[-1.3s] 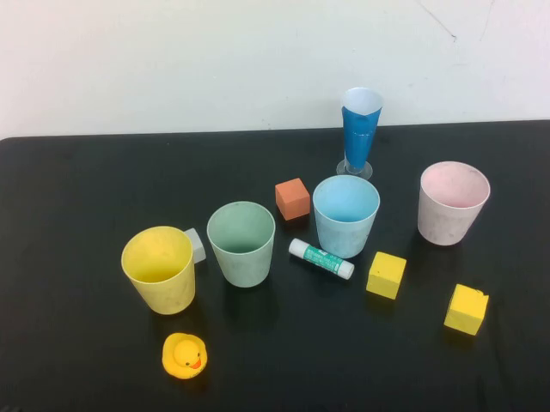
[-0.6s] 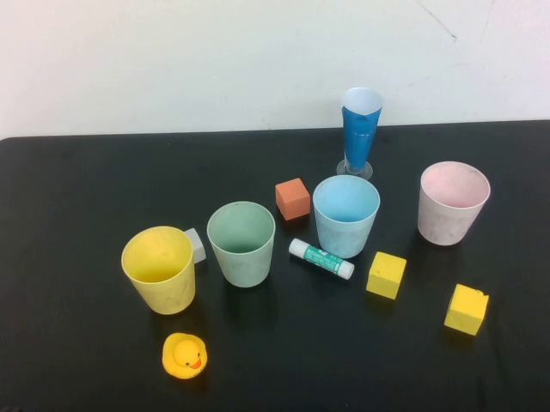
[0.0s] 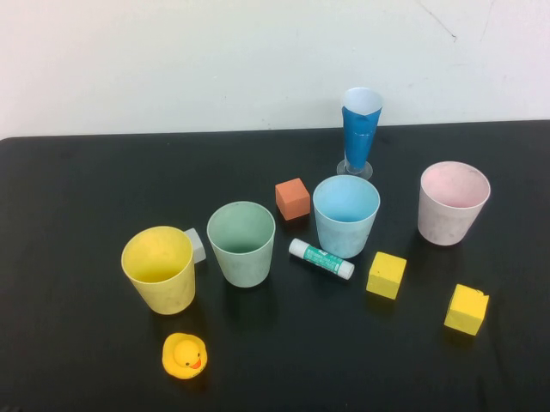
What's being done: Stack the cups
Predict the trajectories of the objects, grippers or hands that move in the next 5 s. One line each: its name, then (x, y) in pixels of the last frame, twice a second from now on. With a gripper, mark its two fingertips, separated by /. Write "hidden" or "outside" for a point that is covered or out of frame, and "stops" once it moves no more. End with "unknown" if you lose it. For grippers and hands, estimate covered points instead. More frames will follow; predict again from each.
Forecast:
yellow cup: (159, 270) (159, 270) (159, 270) (159, 270) (159, 270) (159, 270) (159, 271) (170, 229) (204, 179) (231, 206) (236, 220)
robot's left gripper: outside outside outside outside (16, 250)/(16, 250) (95, 221)/(139, 227) (121, 253)/(151, 258) (139, 240)/(140, 240) (185, 161)/(186, 161) (197, 180)/(216, 183) (128, 70)/(132, 71)

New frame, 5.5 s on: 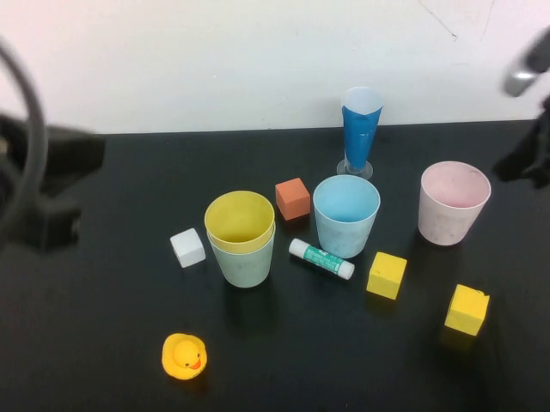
yellow cup: (241, 233) (241, 233) (241, 233) (241, 233) (241, 233) (241, 233) (241, 233) (241, 233) (226, 228) stops
green cup: (242, 244) (242, 244) (242, 244) (242, 244) (242, 244) (242, 244) (242, 244) (242, 244) (227, 238) stops
light blue cup: (345, 215) (345, 215) (345, 215) (346, 215) (346, 215) (348, 214) (334, 201) (271, 186) (254, 195) (237, 190) (228, 202)
pink cup: (453, 203) (430, 169) (407, 136) (385, 119) (366, 166) (351, 203) (341, 190) (278, 173) (260, 185) (242, 181) (230, 193)
green and white glue stick: (321, 259) (321, 259) (321, 259) (321, 259) (321, 259) (320, 261) (311, 271) (301, 282) stops
robot's left gripper: (97, 151)/(97, 151) (63, 206)/(63, 206) (42, 203)/(43, 203) (50, 225)/(50, 226) (53, 240)/(53, 240) (50, 231)/(51, 231) (47, 255)/(48, 256) (45, 242)/(45, 242) (46, 247)/(46, 247) (44, 239)/(44, 239) (44, 239)/(44, 239)
robot's right gripper: (498, 175)/(498, 175) (467, 183)/(481, 165) (459, 186)/(461, 184) (371, 114)/(372, 112) (360, 160)/(362, 158) (351, 193)/(359, 177) (344, 184)/(346, 179) (253, 175)/(254, 169) (245, 182)/(245, 177) (216, 164)/(216, 158) (222, 183)/(224, 159)

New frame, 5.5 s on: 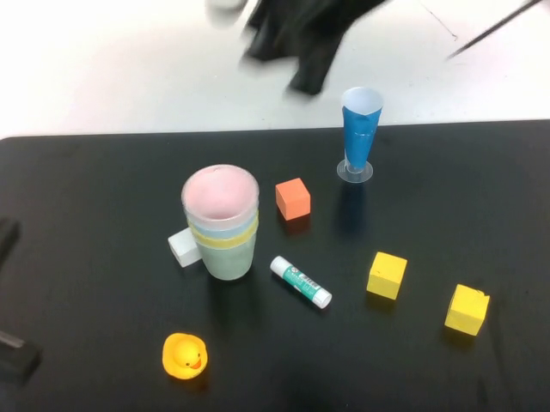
robot's left gripper: (13, 225)/(13, 225) outside outside outside (30, 374)/(30, 375) outside outside stops
robot's right gripper: (253, 52)/(257, 28) outside outside outside outside outside outside outside outside outside outside

